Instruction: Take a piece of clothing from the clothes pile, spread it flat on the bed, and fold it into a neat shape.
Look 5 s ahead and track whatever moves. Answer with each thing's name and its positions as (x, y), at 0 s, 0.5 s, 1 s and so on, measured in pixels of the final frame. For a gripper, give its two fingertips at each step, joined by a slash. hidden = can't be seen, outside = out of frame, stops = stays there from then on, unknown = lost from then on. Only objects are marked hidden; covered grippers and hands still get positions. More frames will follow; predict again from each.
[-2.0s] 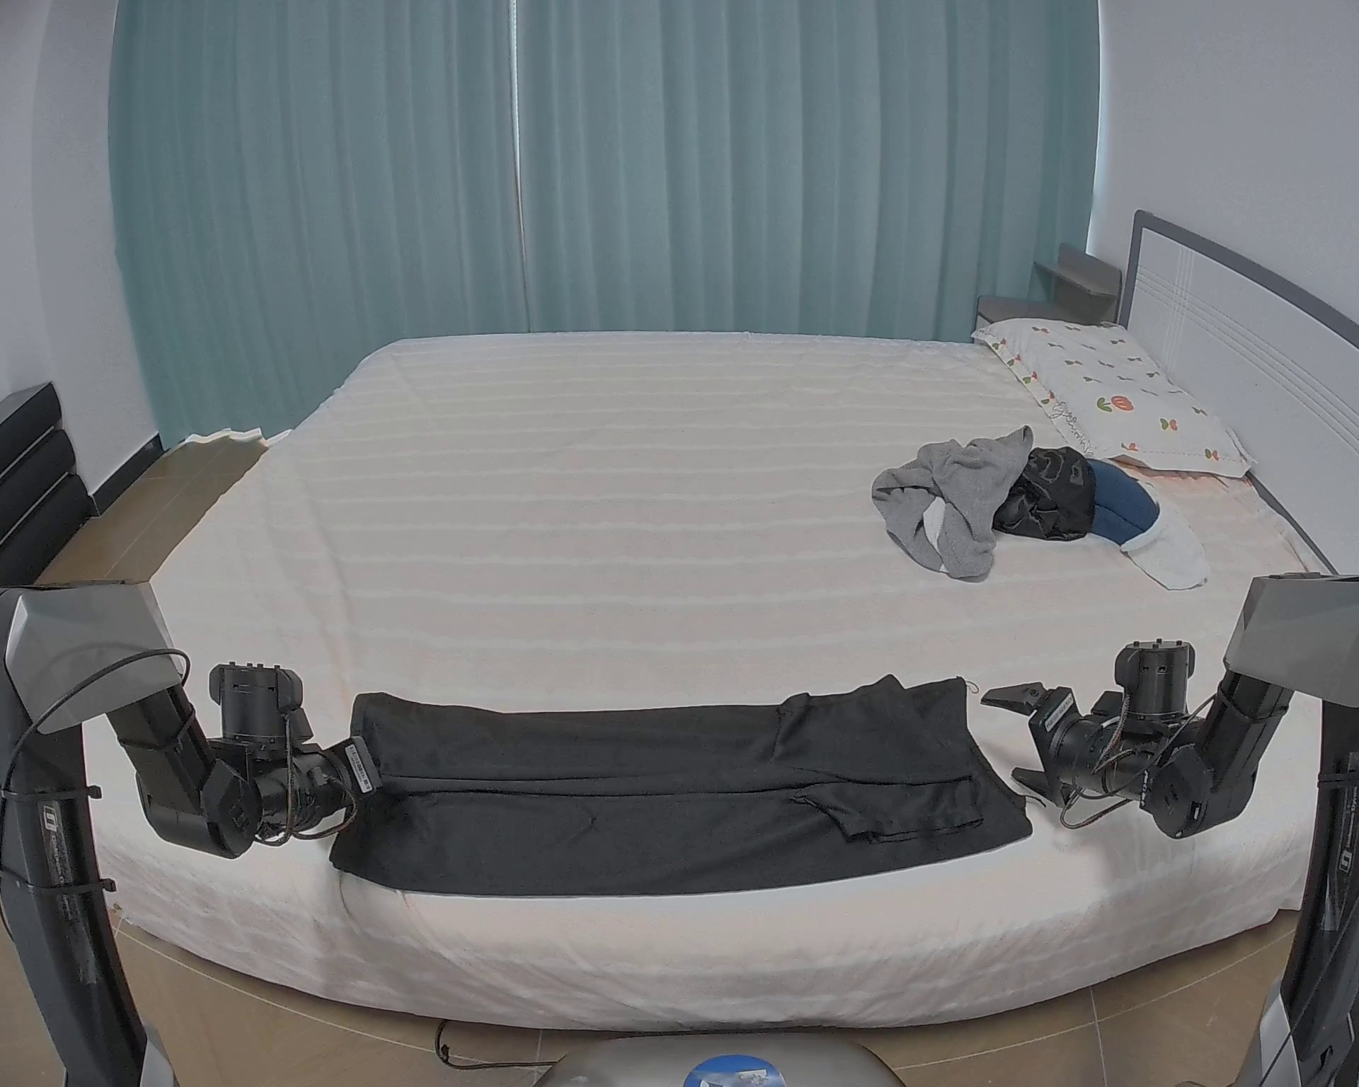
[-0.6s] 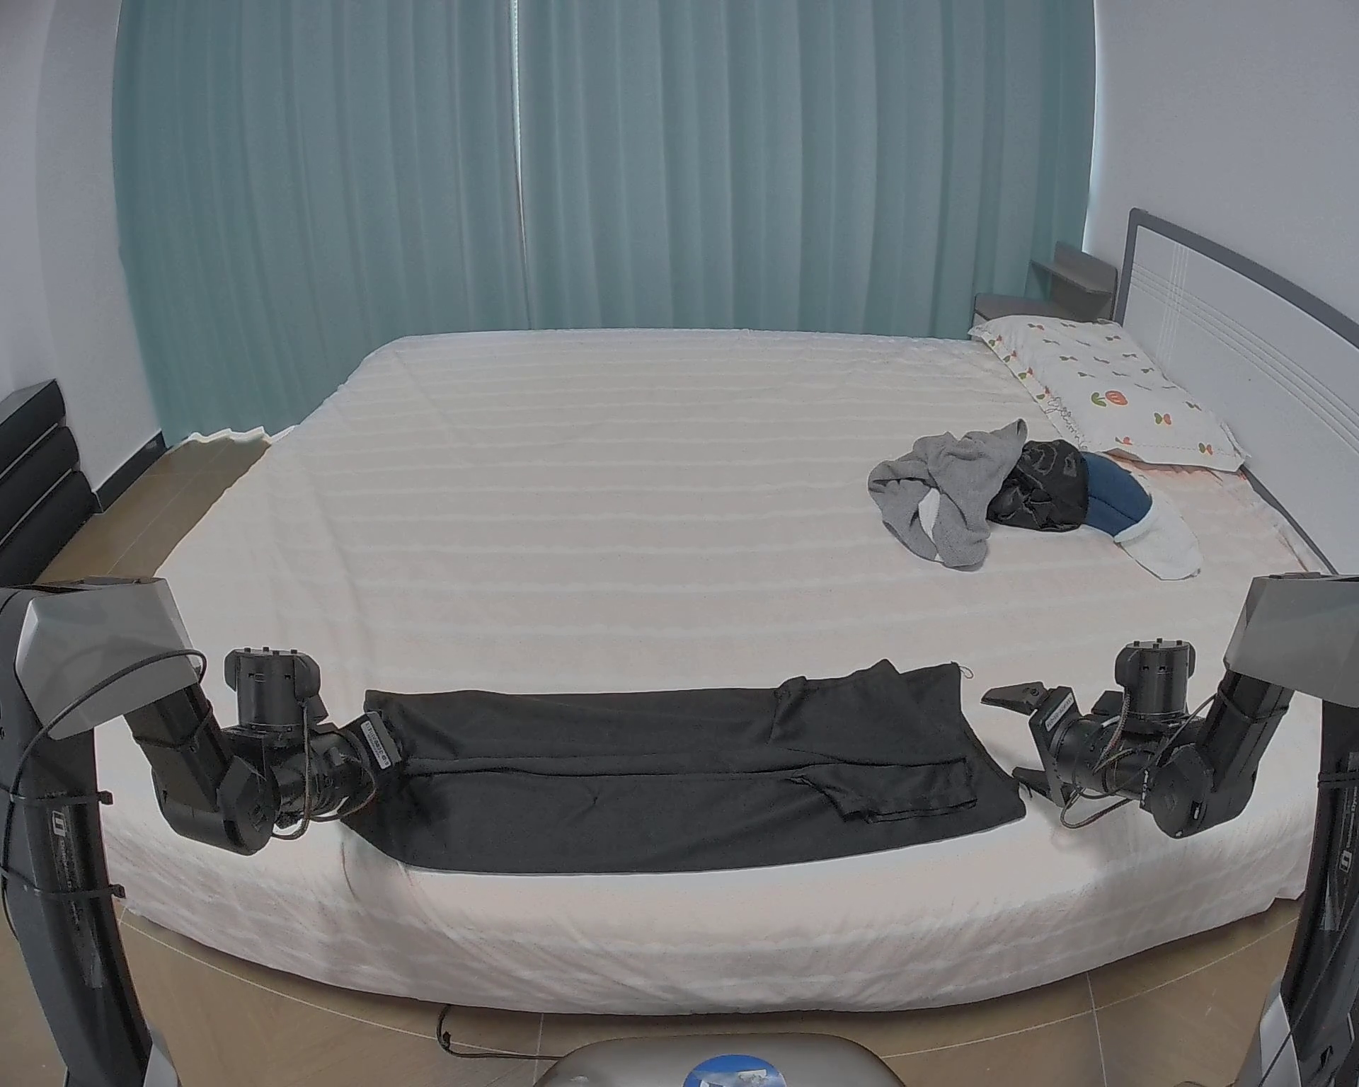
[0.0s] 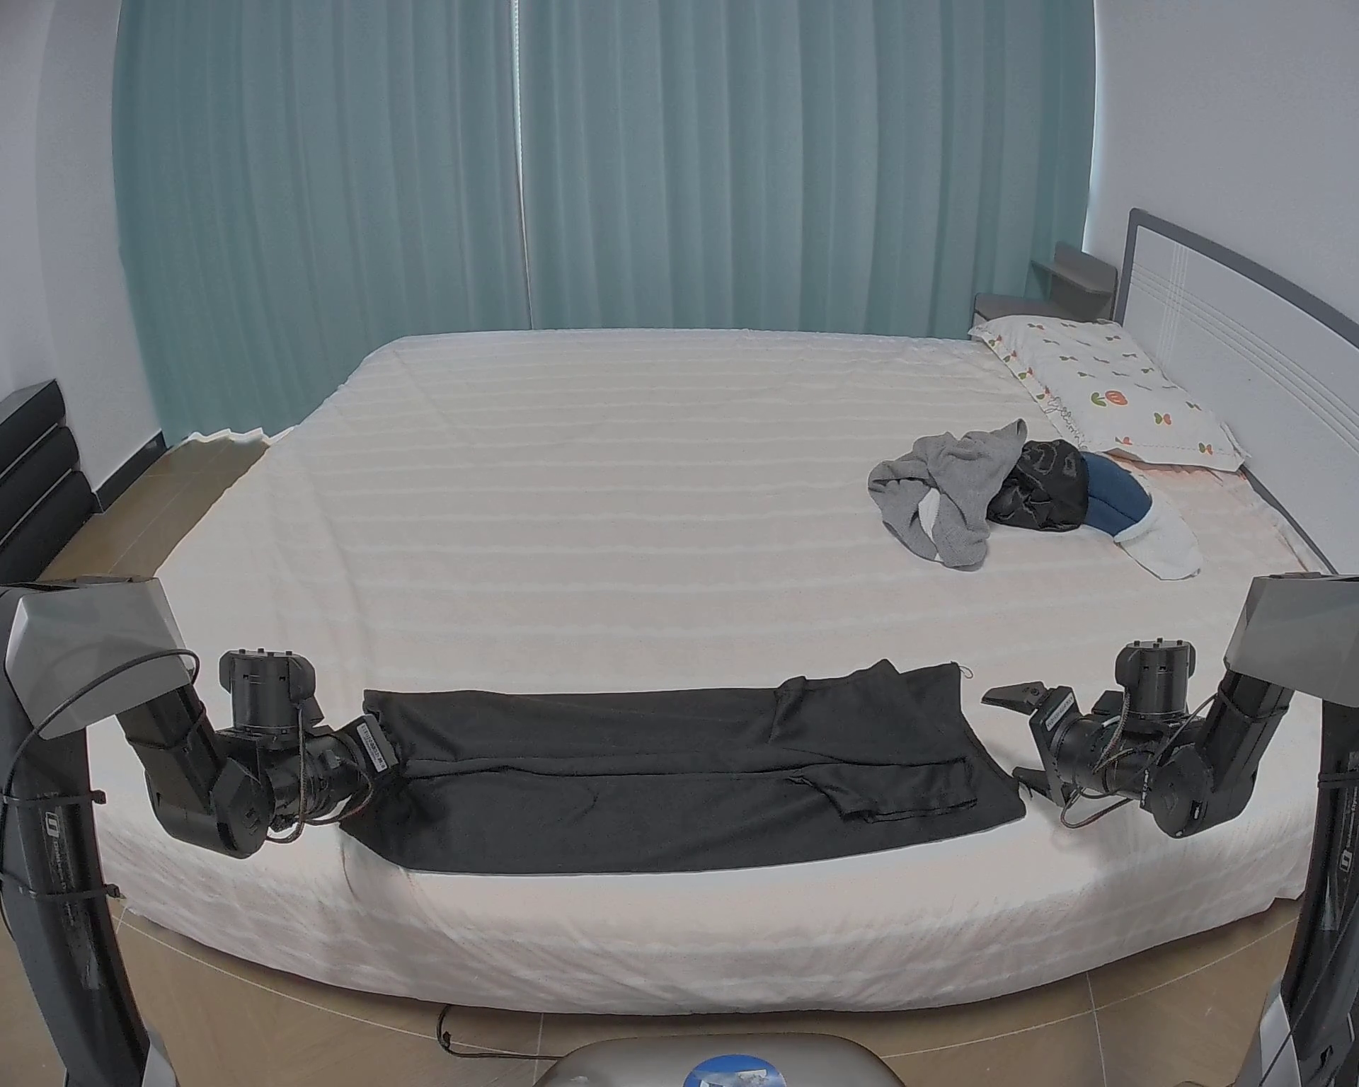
black garment: (684, 773) (682, 773) (682, 773) (682, 773) (678, 770) (673, 767) (667, 763) (658, 755) (649, 747) (609, 744) (563, 747)
robot's left gripper: (383, 751)/(387, 749) (365, 762)/(396, 744) (371, 763)/(431, 731) (374, 746)/(378, 743) (359, 728)/(363, 726) (347, 719)/(351, 717) (351, 717)/(355, 714) (376, 701)/(380, 698) (407, 686)/(411, 683) (471, 673)/(477, 670) (547, 659)/(553, 657)

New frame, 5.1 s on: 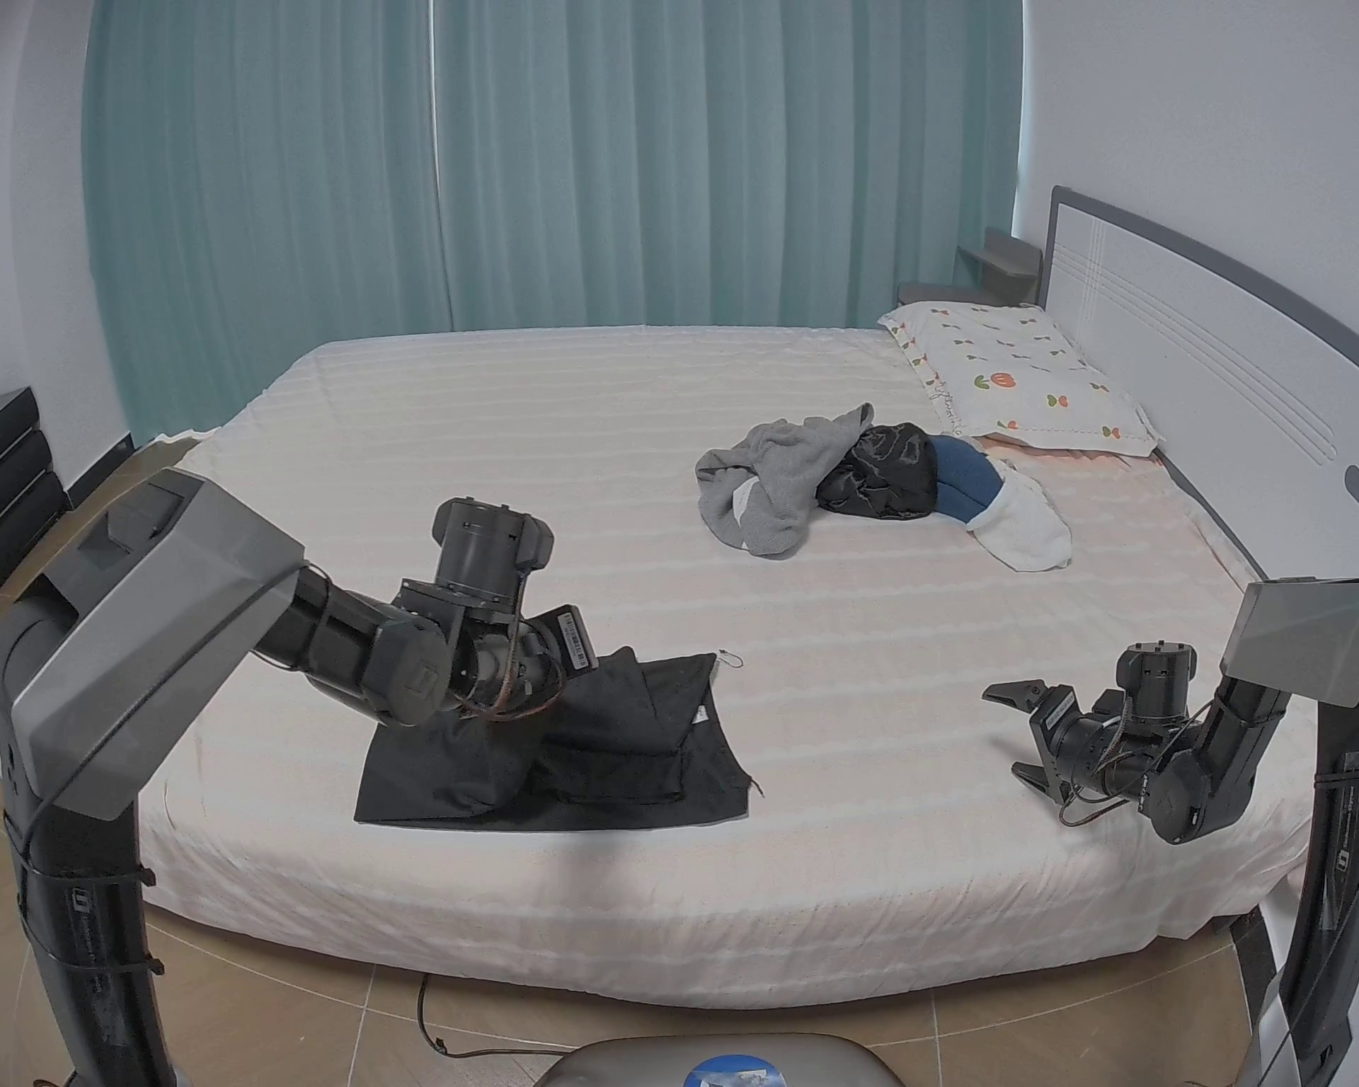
black garment: (554, 747) (549, 752) (550, 756) (550, 756) (550, 756) (615, 757) (699, 760) (735, 770) stops
robot's left gripper: (561, 660)/(567, 658) (616, 669)/(622, 667) (625, 684)/(690, 664) (573, 674)/(664, 625) (525, 716)/(593, 642) (476, 747)/(526, 665) (473, 762)/(522, 681) stops
robot's right gripper: (992, 685)/(1018, 757) (991, 686)/(1018, 757) (990, 687)/(1017, 758) (990, 689)/(1017, 760) (989, 689)/(1016, 760) (973, 679)/(1007, 750) (887, 728)/(964, 766) (840, 734)/(931, 755) (828, 758)/(922, 769) (894, 786)/(985, 797) (907, 775)/(998, 796)

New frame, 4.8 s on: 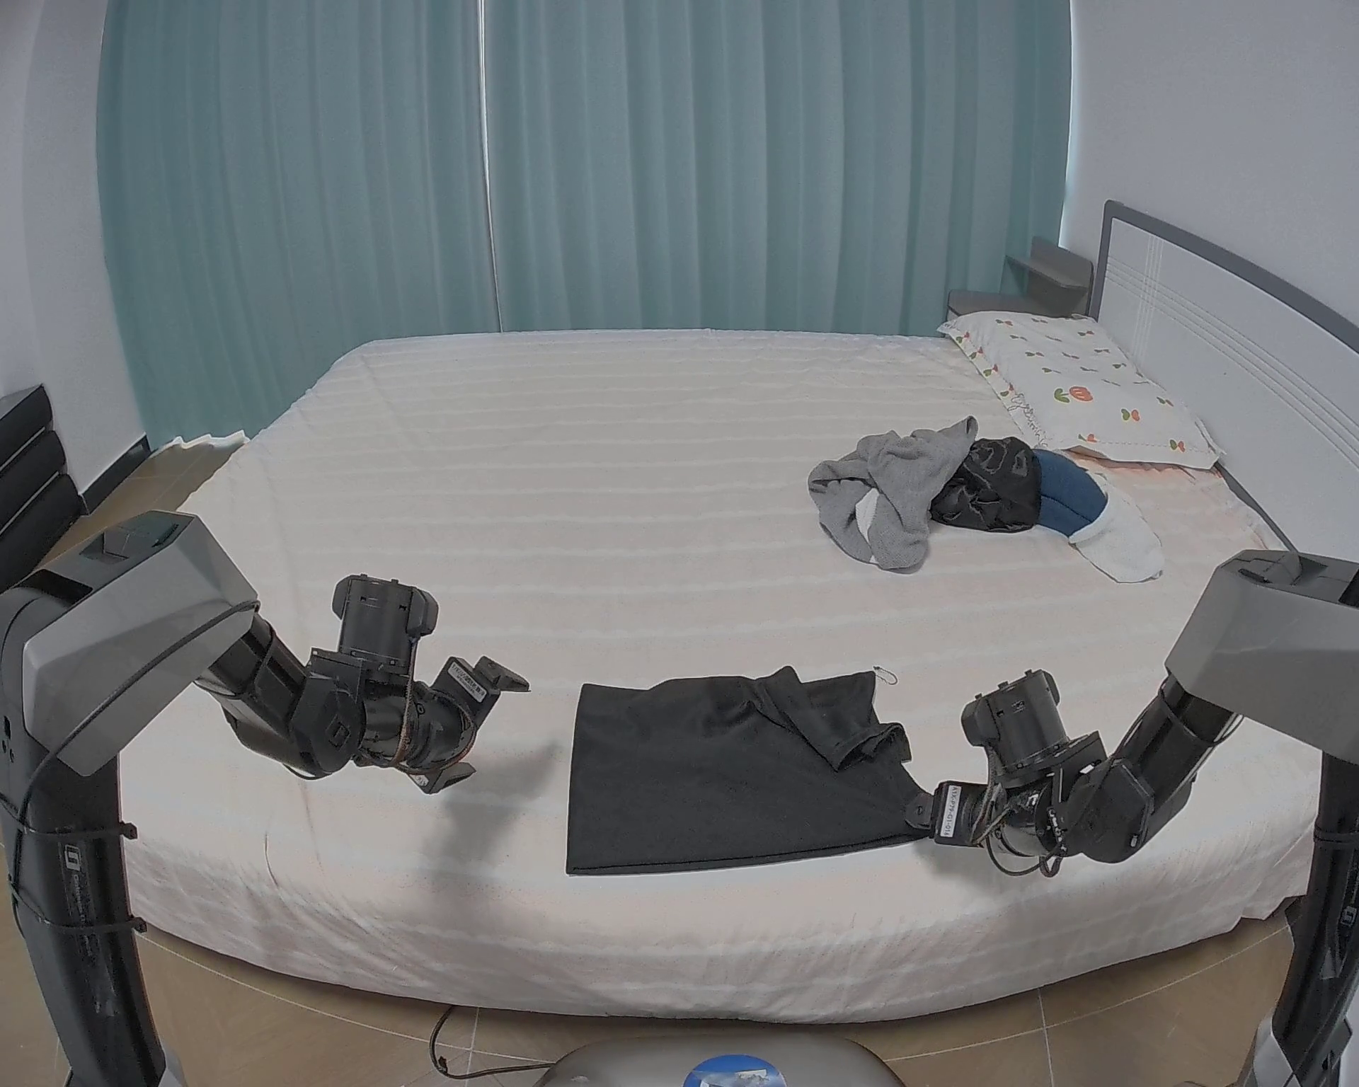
black garment: (739, 773) (741, 781) (745, 817) stops
robot's left gripper: (472, 768)/(524, 689) (466, 777)/(518, 699) (467, 783)/(520, 706) (469, 783)/(522, 706) (470, 778)/(523, 701) (514, 744)/(577, 679) (552, 742)/(619, 686) (557, 749)/(625, 694) (585, 726)/(589, 723) (571, 723)/(575, 720) (568, 723)/(572, 719)
robot's right gripper: (918, 799)/(1010, 811) (856, 731)/(937, 778) (758, 762)/(842, 806) (788, 715)/(864, 763) (861, 662)/(925, 711) (855, 666)/(914, 713) (840, 665)/(899, 711) (827, 666)/(887, 712) (830, 663)/(890, 709) (834, 667)/(884, 705) (884, 678)/(887, 681)

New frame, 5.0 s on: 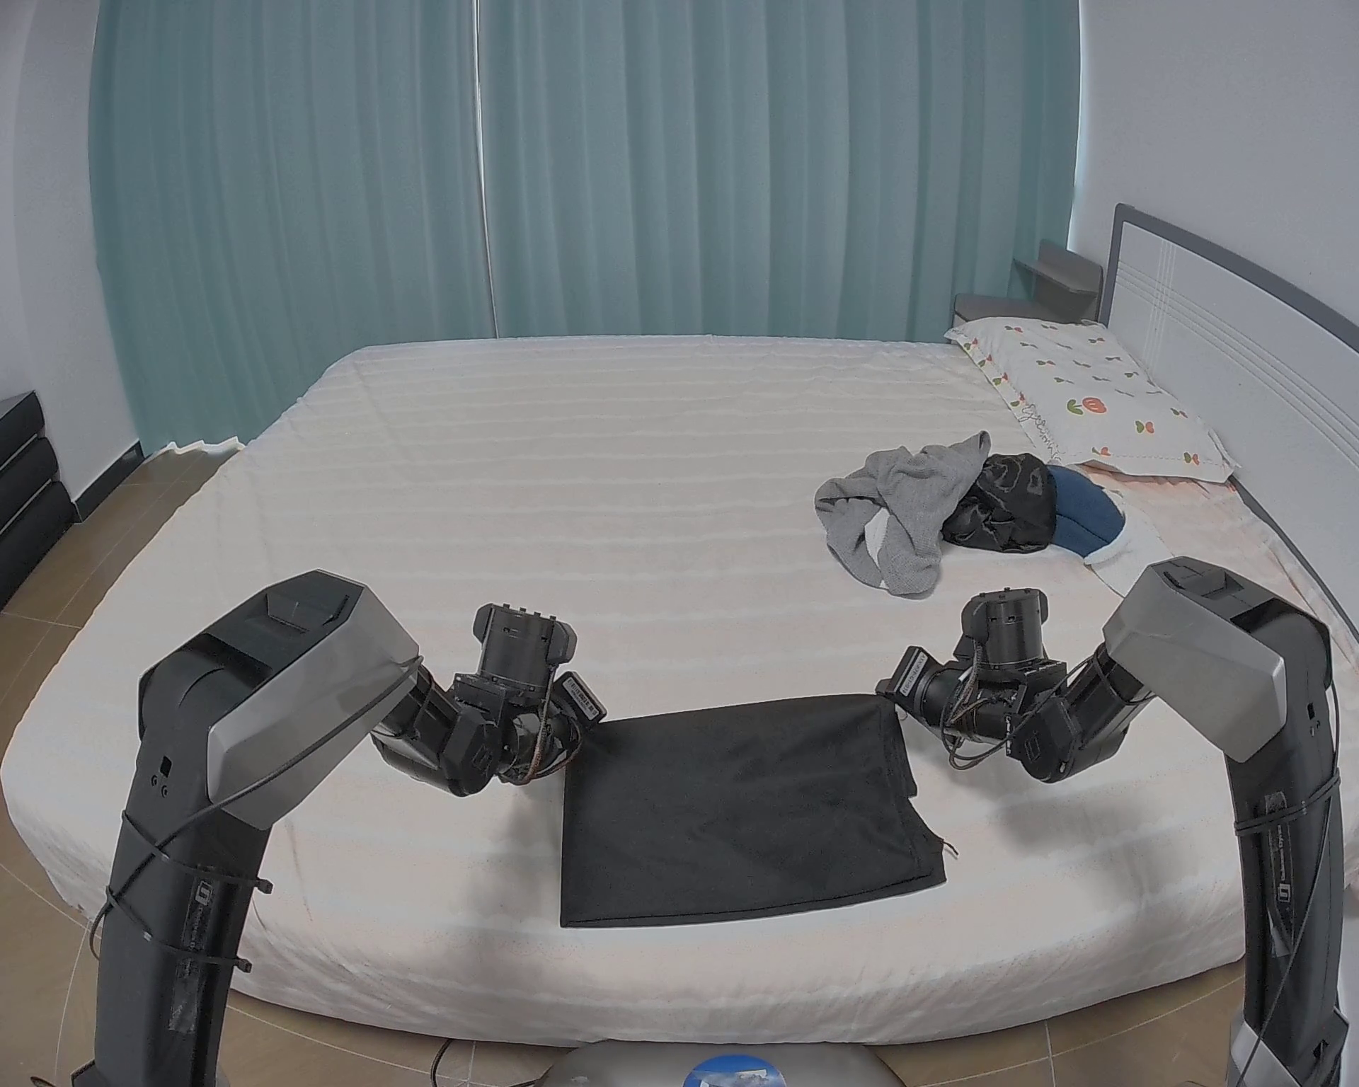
robot's left gripper: (568, 723)/(572, 719) (566, 722)/(571, 718) (536, 743)/(598, 682) (510, 742)/(561, 668) (504, 736)/(553, 661) stops
robot's right gripper: (884, 678)/(887, 681) (884, 687)/(887, 690) (868, 678)/(924, 727) (869, 769)/(925, 813) (870, 794)/(928, 836) (891, 819)/(920, 839) (926, 844)/(929, 846) (905, 798)/(957, 827) (881, 659)/(934, 708) (863, 666)/(907, 704) (898, 677)/(901, 680)

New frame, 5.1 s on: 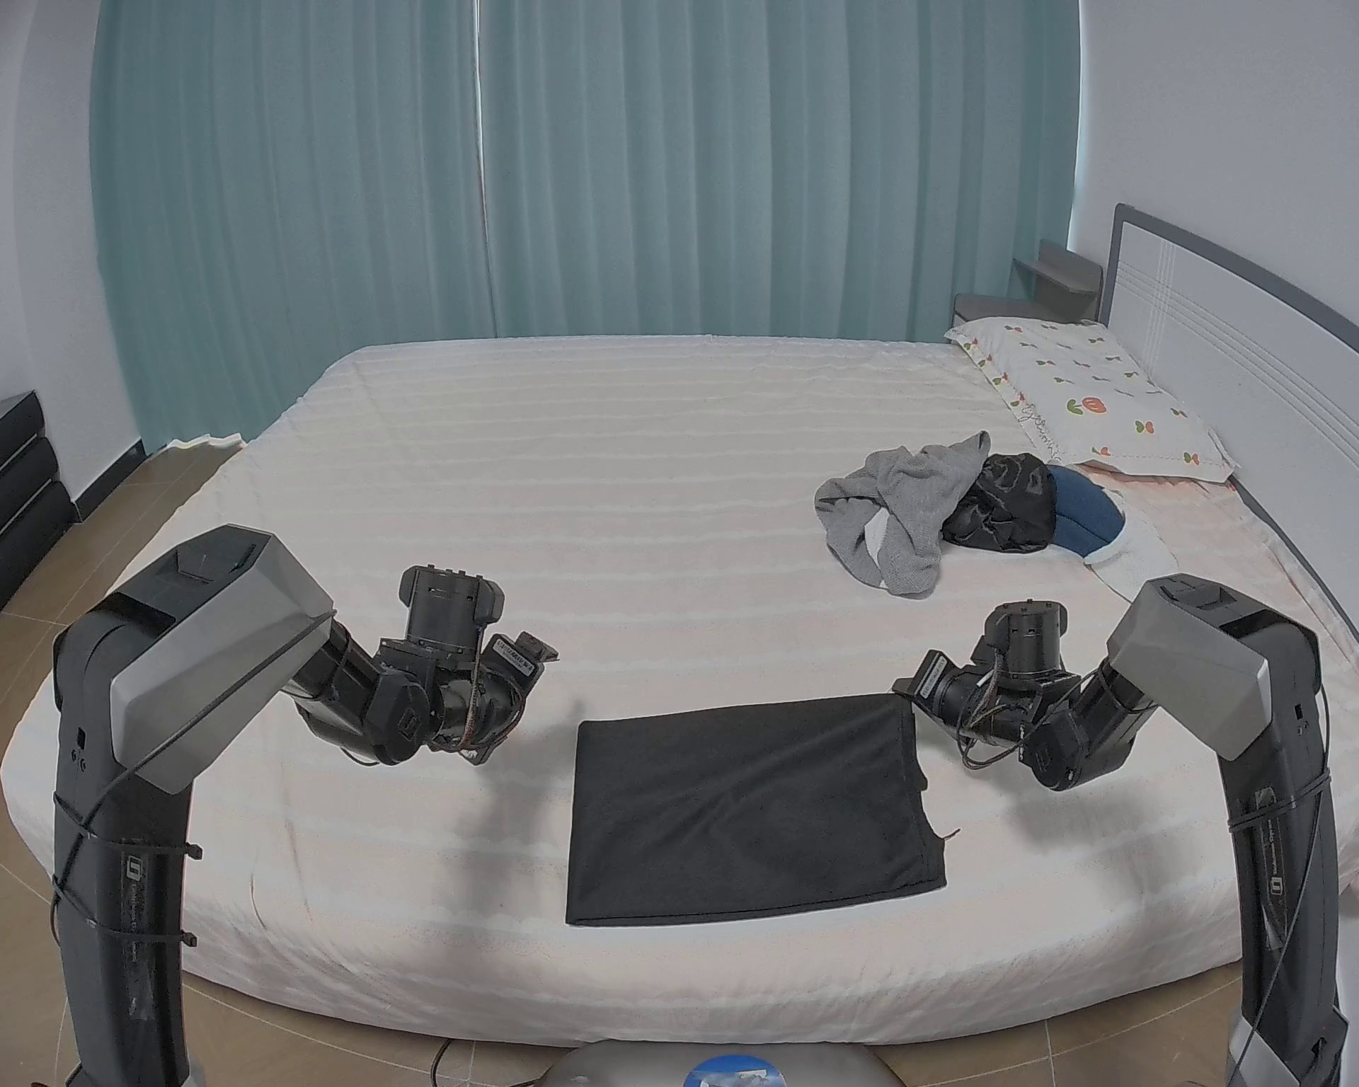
robot's left gripper: (503, 734)/(552, 658) (503, 734)/(552, 658) (525, 768)/(583, 697) (547, 796)/(626, 755) (568, 812)/(649, 778) (606, 798)/(611, 796) (598, 792)/(603, 789) (597, 786)/(601, 783) (586, 773)/(590, 770) stops
robot's right gripper: (905, 674)/(907, 676) (894, 662)/(920, 687) (921, 680)/(967, 734) (942, 732)/(980, 793) (937, 737)/(974, 798) stops

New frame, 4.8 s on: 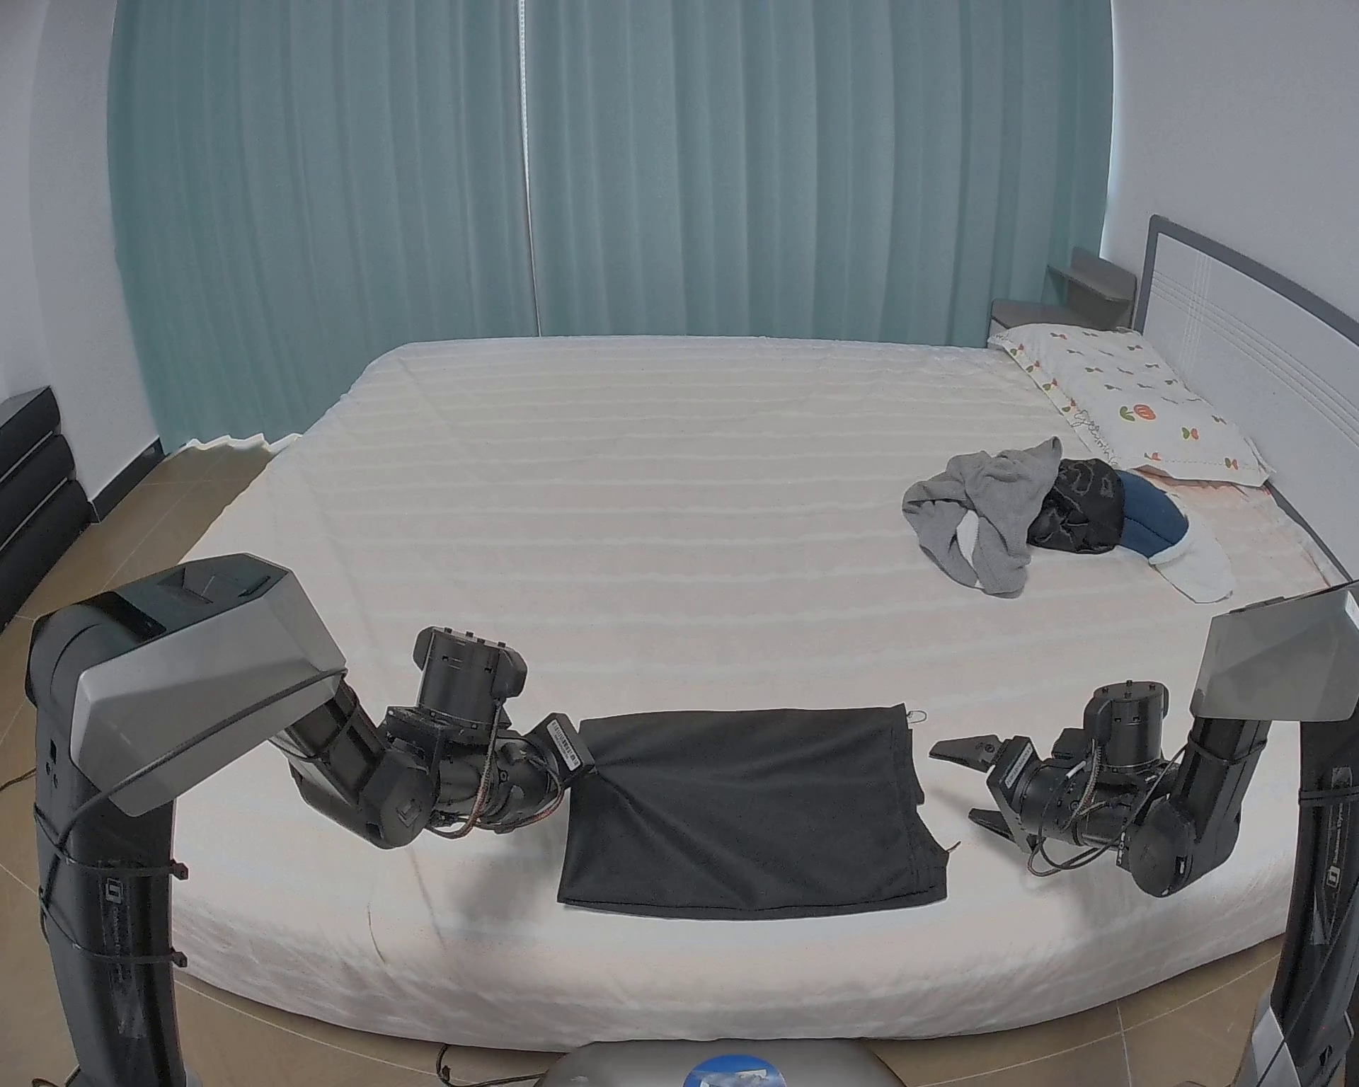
black garment: (750, 813) (750, 814) (750, 817) (753, 823) (748, 829) (746, 828) (745, 826) (744, 824) (730, 822) (718, 822) (716, 822)
robot's left gripper: (581, 772)/(586, 768) (579, 774)/(584, 770) (579, 780)/(583, 776) (580, 794)/(585, 791) (560, 810)/(607, 777) (559, 781)/(633, 725) (593, 749)/(597, 745) (575, 750)/(579, 746) (554, 750)/(558, 746) (542, 754)/(546, 750) (504, 783)/(569, 719)

